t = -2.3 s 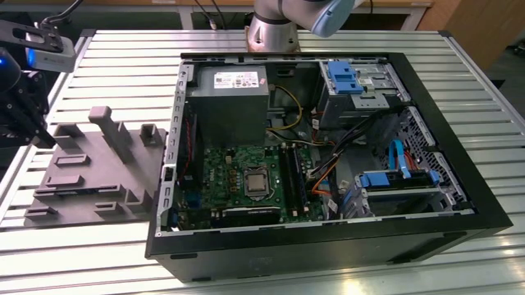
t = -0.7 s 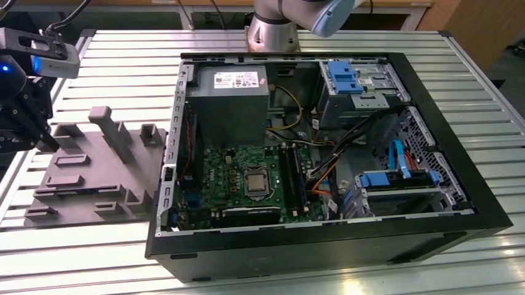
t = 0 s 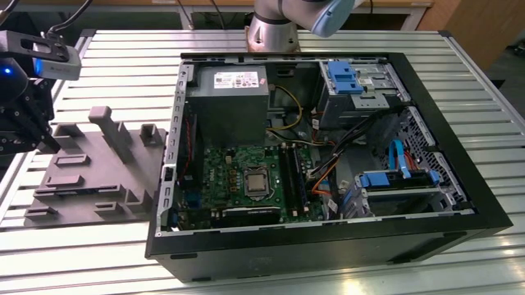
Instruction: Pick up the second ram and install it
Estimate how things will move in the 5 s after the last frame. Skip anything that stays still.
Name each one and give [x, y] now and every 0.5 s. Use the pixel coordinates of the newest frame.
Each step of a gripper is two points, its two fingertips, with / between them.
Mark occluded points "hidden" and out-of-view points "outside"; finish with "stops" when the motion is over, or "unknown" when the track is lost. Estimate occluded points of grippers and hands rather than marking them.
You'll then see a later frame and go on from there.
gripper: [54, 156]/[54, 156] [55, 156]/[55, 157] [56, 157]/[55, 158] [57, 158]/[56, 158] [58, 159]/[57, 159] [59, 160]/[58, 160] [60, 161]/[60, 162] [61, 162]/[61, 163] [63, 164]/[62, 164] stops

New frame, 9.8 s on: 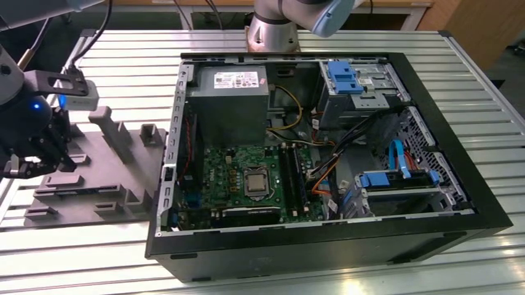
gripper: [71, 174]/[71, 174] [72, 174]/[72, 175] [72, 175]/[72, 176] [73, 177]/[73, 177] [74, 178]/[74, 179] [74, 180]/[74, 181] [74, 182]/[74, 182] stops

